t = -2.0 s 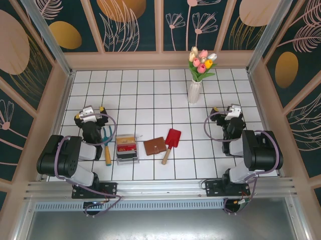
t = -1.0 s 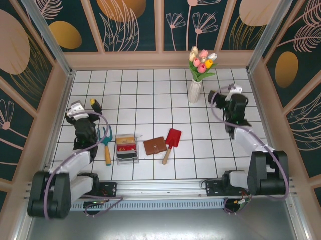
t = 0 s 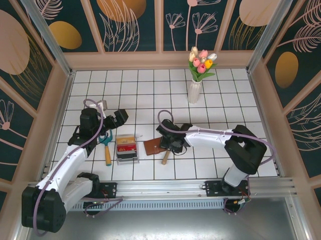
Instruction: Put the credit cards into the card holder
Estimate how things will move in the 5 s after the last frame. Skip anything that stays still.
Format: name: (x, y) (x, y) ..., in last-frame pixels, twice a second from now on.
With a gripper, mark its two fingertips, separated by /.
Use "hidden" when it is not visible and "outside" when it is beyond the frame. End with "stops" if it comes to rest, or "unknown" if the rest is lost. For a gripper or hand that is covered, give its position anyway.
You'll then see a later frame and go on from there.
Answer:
red shovel with wooden handle: (172, 144) (186, 140) (203, 136) (226, 131) (240, 127) stops
brown leather card holder: (155, 146) (155, 146) (155, 146) (155, 146) (155, 146) (155, 146) (155, 146) (164, 151) (169, 147) (172, 145) (175, 145)
robot's left gripper: (113, 117)/(126, 113) (113, 119)/(126, 114) (113, 117)/(126, 112) (115, 114)/(127, 109) (116, 115)/(129, 111) (143, 128)/(154, 130) (147, 140)/(157, 144) (157, 148)/(160, 149) (163, 146)/(163, 146) (163, 143)/(163, 143) (162, 143)/(162, 143)
robot's right gripper: (164, 146)/(172, 148) (170, 149)/(174, 150) (205, 138)/(207, 139) (237, 129)/(239, 131) (232, 126)/(239, 132) (189, 128)/(196, 133) (171, 147)/(176, 149) (172, 151)/(175, 152) (175, 146)/(181, 148) (169, 144)/(177, 146) (174, 144)/(175, 144)

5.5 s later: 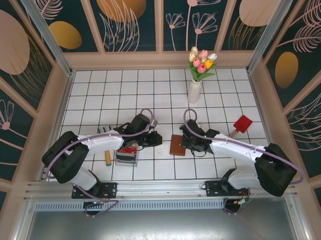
brown leather card holder: (178, 145) (176, 144) (174, 143) (173, 142) (172, 142) stops
robot's left gripper: (161, 142)/(162, 142) (167, 139)/(173, 139) (165, 139)/(174, 139) (164, 138)/(174, 138) (164, 136)/(174, 137) (164, 138)/(174, 138) (165, 138)/(175, 138) (164, 139)/(172, 139) (161, 138)/(168, 139) (165, 138)/(165, 138) (165, 138)/(166, 138)
robot's right gripper: (185, 142)/(187, 143) (188, 143)/(192, 145) (185, 137)/(185, 137) (180, 136)/(181, 136) (180, 136)/(181, 136) (180, 136)/(180, 136) (180, 136)/(180, 137) (181, 136)/(181, 137) (194, 144)/(195, 145) (188, 131)/(196, 134) (173, 130)/(178, 132)

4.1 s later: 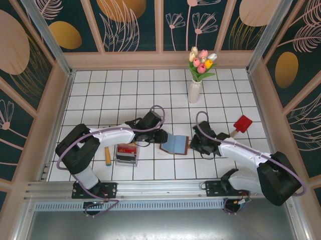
clear plastic box of cards: (127, 151) (127, 151) (127, 151) (127, 151) (127, 151) (128, 151) (129, 151) (135, 145) (143, 133) (153, 122) (160, 118)
gold credit card: (127, 142) (127, 142) (127, 142) (127, 142) (128, 142) (128, 142) (129, 142) (133, 136) (141, 124) (154, 113) (164, 111)
robot's left gripper: (162, 139)/(166, 139) (165, 138)/(166, 138) (165, 139)/(165, 139) (154, 132)/(159, 132) (114, 137)/(125, 132) (113, 147)/(127, 139) (119, 149)/(130, 142) (122, 146)/(130, 141) (131, 131)/(138, 128) (142, 114)/(151, 112) (160, 106)/(167, 104)
robot's right gripper: (193, 145)/(197, 146) (187, 126)/(194, 129) (171, 135)/(176, 137) (166, 141)/(177, 142) (160, 141)/(173, 140) (154, 133)/(169, 133) (139, 141)/(146, 141) (138, 137)/(144, 139) (145, 123)/(151, 125) (157, 112)/(162, 114) (170, 116)/(176, 120)

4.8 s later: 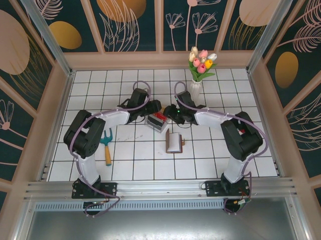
clear plastic box of cards: (159, 118) (162, 119) (165, 119) (168, 119) stops
gold credit card: (162, 110) (166, 111) (170, 113) (174, 115) (174, 115) (174, 115) (174, 115) (174, 114) (180, 118) (184, 119) (178, 107)
robot's left gripper: (152, 108)/(160, 106) (167, 105)/(176, 103) (148, 109)/(159, 106) (150, 119)/(160, 115) (150, 124)/(158, 120) (150, 124)/(158, 120) (150, 124)/(158, 120) (150, 124)/(159, 120) (149, 123)/(158, 119) (152, 127)/(163, 124) (149, 131)/(161, 128)
robot's right gripper: (165, 114)/(170, 117) (179, 116)/(187, 121) (174, 110)/(184, 110) (172, 113)/(183, 111) (174, 111)/(183, 109) (175, 111)/(182, 109) (176, 110)/(180, 109) (176, 109)/(179, 108) (173, 104)/(174, 104) (188, 121)/(188, 121) (184, 119)/(185, 119)

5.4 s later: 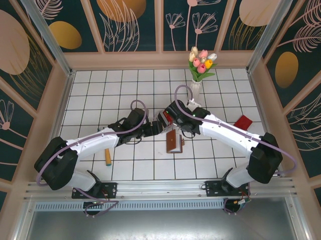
brown leather card holder: (174, 142) (174, 142) (171, 143) (165, 144) (164, 145) (164, 145) (164, 145) (164, 145) (166, 145) (168, 145) (169, 145)
gold credit card: hidden (180, 133) (175, 132) (167, 132) (170, 135) (175, 139) (175, 141) (177, 141) (179, 141) stops
robot's left gripper: (148, 130)/(161, 127) (150, 132)/(162, 129) (152, 135)/(164, 132) (151, 139)/(162, 137) (149, 140)/(161, 138) (153, 138)/(168, 137) (154, 138)/(166, 140) (160, 137)/(160, 137) stops
robot's right gripper: (184, 120)/(184, 120) (187, 127)/(187, 128) (176, 131)/(176, 131) (169, 129)/(169, 129) (176, 126)/(176, 126) (179, 137)/(179, 137) (178, 138)/(179, 138) (179, 136)/(179, 136) (184, 133)/(184, 133) (184, 137)/(184, 137) (179, 136)/(179, 136)

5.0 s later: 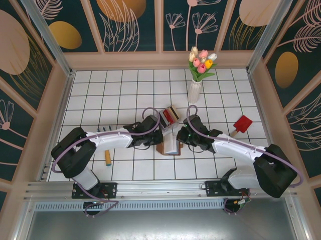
robot's right gripper: (179, 136)/(179, 136) (175, 134)/(175, 135) (179, 135)/(179, 135) (174, 134)/(177, 135) (173, 136)/(174, 136) (180, 140)/(182, 140) (177, 140)/(182, 142) (177, 135)/(183, 138) (175, 135)/(181, 138) (178, 134)/(180, 135) (180, 131)/(181, 131)

